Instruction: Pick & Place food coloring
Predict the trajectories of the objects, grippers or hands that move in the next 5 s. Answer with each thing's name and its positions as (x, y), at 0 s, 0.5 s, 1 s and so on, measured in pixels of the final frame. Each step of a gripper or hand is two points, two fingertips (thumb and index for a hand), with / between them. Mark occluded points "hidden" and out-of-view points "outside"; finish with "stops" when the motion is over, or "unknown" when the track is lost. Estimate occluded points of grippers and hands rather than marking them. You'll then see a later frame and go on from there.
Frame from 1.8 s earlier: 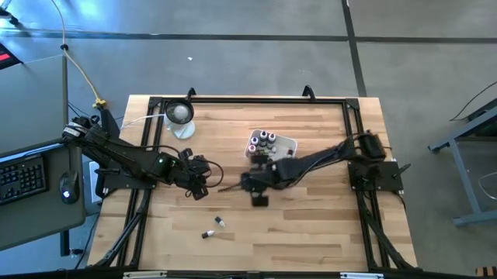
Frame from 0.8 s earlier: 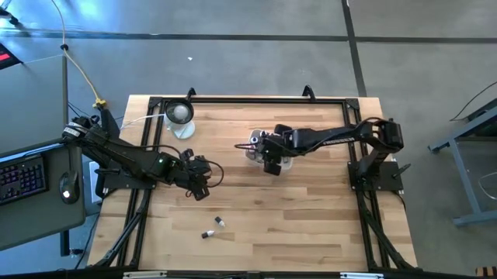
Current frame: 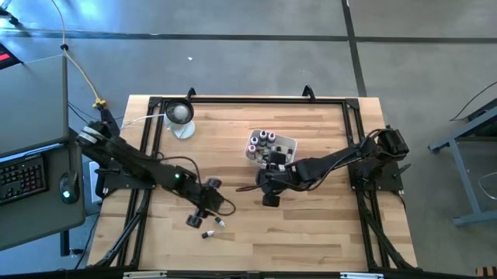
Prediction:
small food coloring bottle: (220, 222) (220, 222) hidden hidden hidden (273, 162) stops
robot's left gripper: (218, 208)/(215, 215) (219, 217)/(216, 223) (220, 217)/(219, 219) (252, 180)/(251, 183) (268, 149)/(268, 153) (263, 141)/(263, 149) (217, 142)/(219, 151) (198, 179)/(199, 187) (196, 174)/(197, 182) stops
robot's right gripper: (261, 181)/(262, 175) (260, 181)/(261, 175) (260, 180)/(261, 174) (302, 159)/(306, 154) (306, 160)/(310, 154) (303, 160)/(307, 155) (262, 186)/(263, 179) (221, 225)/(219, 217) (207, 235)/(205, 229) stops

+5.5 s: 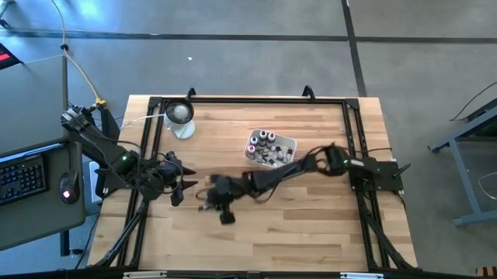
small food coloring bottle: (204, 207) hidden hidden hidden hidden (275, 160) stops
robot's left gripper: (196, 174)/(198, 182) (193, 168)/(195, 176) (193, 165)/(195, 173) (187, 155)/(190, 162) (189, 162)/(190, 170) (185, 155)/(185, 163) (195, 162)/(194, 170) (199, 163)/(198, 170) stops
robot's right gripper: (206, 209)/(206, 207) (265, 153)/(265, 151) (278, 153)/(279, 150) (278, 144)/(280, 138) (289, 171)/(288, 165) (310, 174)/(308, 167) (311, 175)/(310, 168) (309, 163)/(309, 157) stops

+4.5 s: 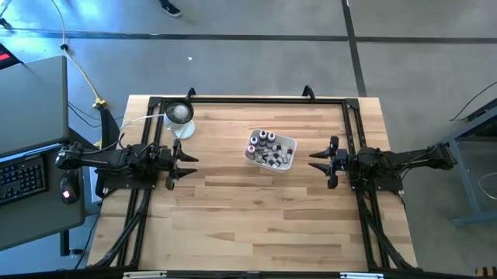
human hand: outside outside outside outside outside outside outside outside (42, 207)/(54, 195) (49, 198)/(58, 186) (59, 187)/(64, 175)

